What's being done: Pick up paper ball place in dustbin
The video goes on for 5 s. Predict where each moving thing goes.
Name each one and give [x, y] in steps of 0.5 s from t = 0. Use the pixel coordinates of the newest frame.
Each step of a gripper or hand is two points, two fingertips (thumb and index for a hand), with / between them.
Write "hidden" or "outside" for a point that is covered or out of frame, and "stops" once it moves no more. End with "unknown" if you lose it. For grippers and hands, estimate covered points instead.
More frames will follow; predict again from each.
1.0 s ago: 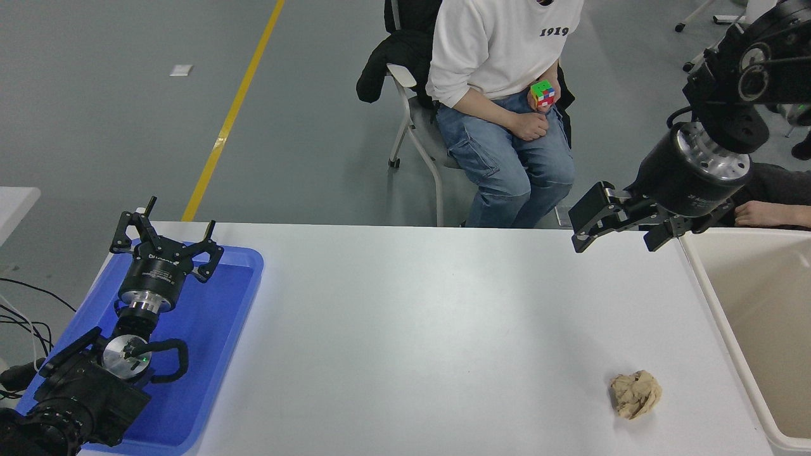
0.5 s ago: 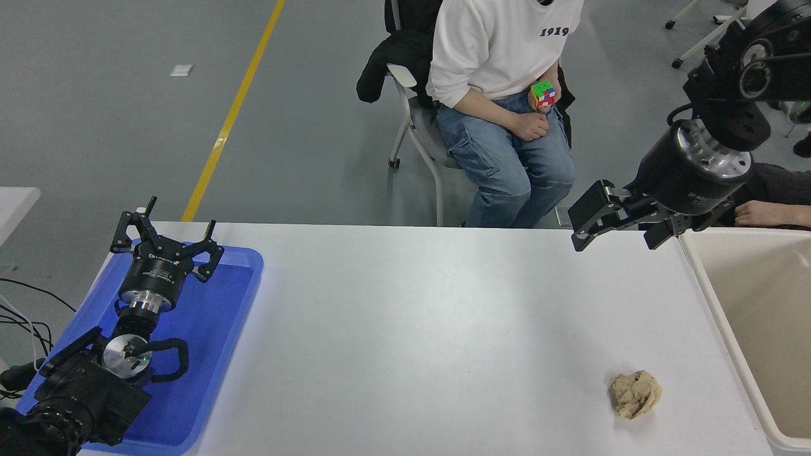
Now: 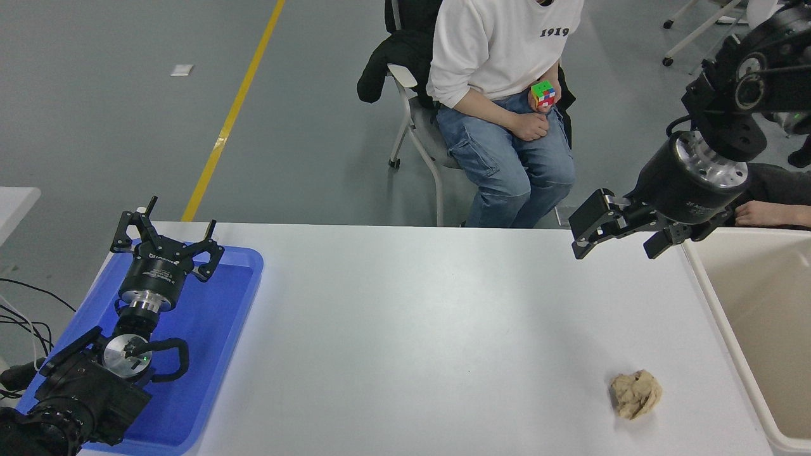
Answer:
crumpled brown paper ball: [636, 394] [636, 394] [636, 394] [636, 394] [636, 394] [636, 395] [666, 356] [728, 290] [769, 253] hidden hidden
left hand of person in white: [545, 117]/[547, 127] [545, 115]/[547, 125] [545, 117]/[547, 127] [545, 115]/[547, 125] [544, 115]/[546, 125] [545, 115]/[547, 125] [587, 167]/[580, 184] [588, 173]/[578, 187] [589, 168]/[578, 184] [583, 150]/[577, 162] [583, 148]/[577, 161]
robot's right gripper: [583, 250]/[649, 249] [648, 296]/[712, 295] [651, 347]/[708, 349] [642, 375]/[696, 377] [625, 385]/[671, 388] [638, 388]/[638, 388] [667, 345]/[667, 345] [729, 276]/[729, 276] [771, 237]/[771, 237] outside outside

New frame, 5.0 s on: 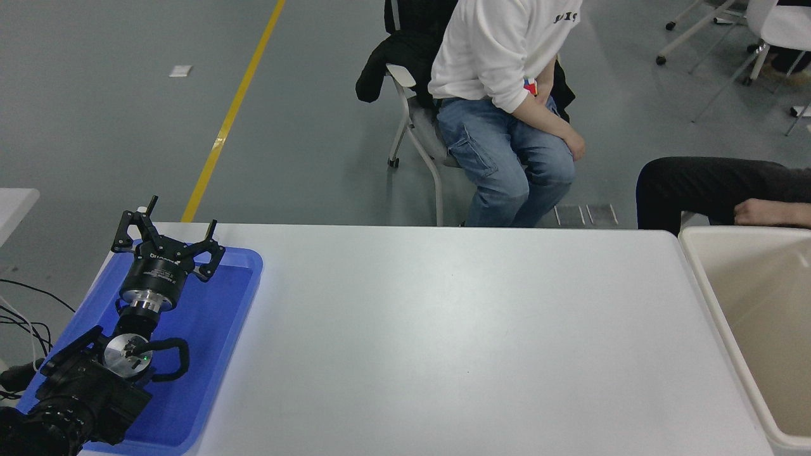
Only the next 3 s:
robot's right gripper: outside outside [809, 325]/outside [787, 325]/outside [752, 267]/[782, 310] [685, 192]/[659, 237] [622, 204]/[582, 241]

